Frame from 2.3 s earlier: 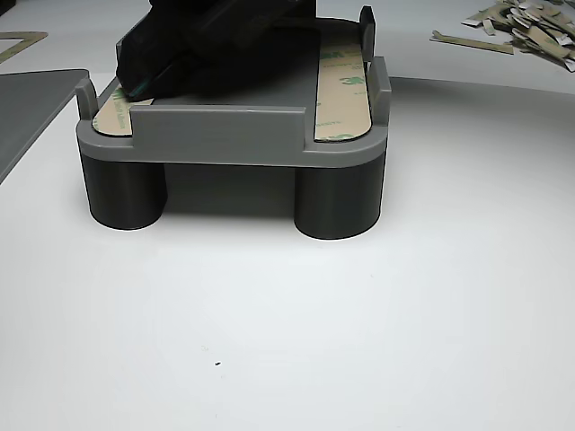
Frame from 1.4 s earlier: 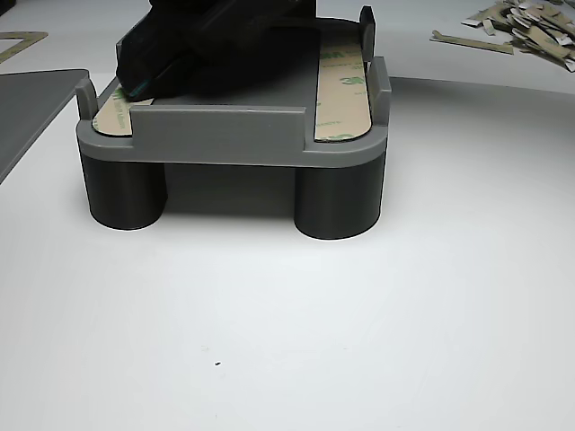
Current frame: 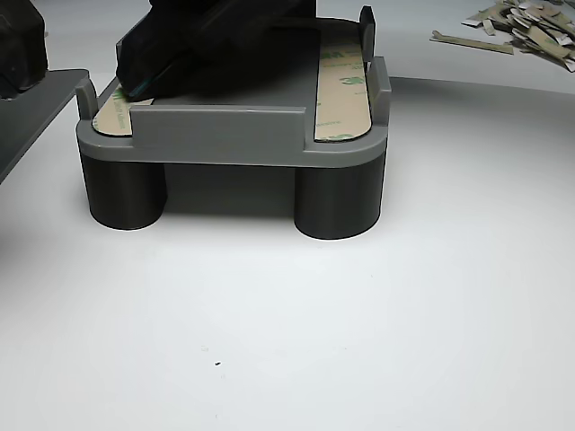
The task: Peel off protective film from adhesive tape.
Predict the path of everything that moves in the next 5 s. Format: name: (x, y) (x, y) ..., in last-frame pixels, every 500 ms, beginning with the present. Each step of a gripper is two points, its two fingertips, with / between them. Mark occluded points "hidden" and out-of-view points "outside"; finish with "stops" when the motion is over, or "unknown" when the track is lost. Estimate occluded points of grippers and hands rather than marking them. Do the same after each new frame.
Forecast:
left gripper: (9, 98)/(22, 90) (37, 118)/(49, 111) (48, 130)/(60, 124) (60, 142)/(71, 137) (68, 154)/(78, 149) (70, 160)/(81, 154) (73, 160)/(83, 154) (75, 160)/(86, 154) (75, 161)/(86, 155) stops

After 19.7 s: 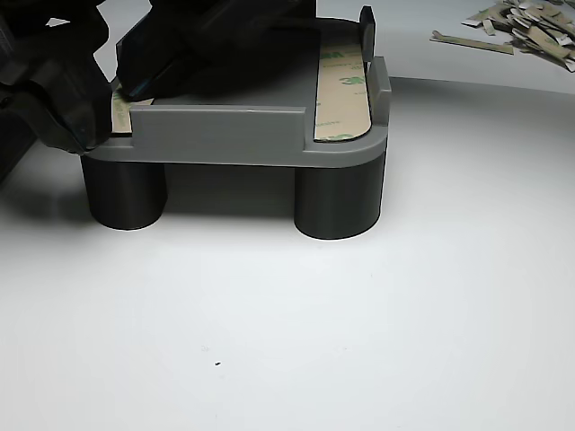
left gripper: (80, 154)/(91, 148) (80, 151)/(91, 146) (82, 148)/(93, 143) (89, 145)/(99, 141) (92, 145)/(103, 140) (85, 145)/(95, 140) (75, 145)/(85, 140) (82, 145)/(92, 140) (87, 144)/(98, 139) (86, 140)/(97, 135) (86, 136)/(97, 130)

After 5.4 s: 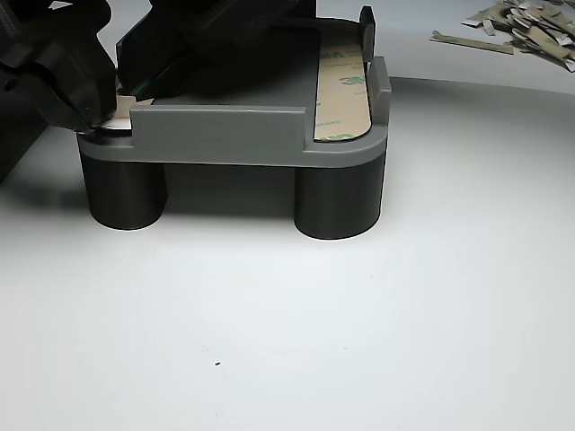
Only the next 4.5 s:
left gripper: (85, 133)/(96, 127) (88, 130)/(99, 125) (90, 129)/(101, 124) (86, 134)/(97, 129) (82, 139)/(93, 134) (72, 141)/(83, 136) outside outside outside outside

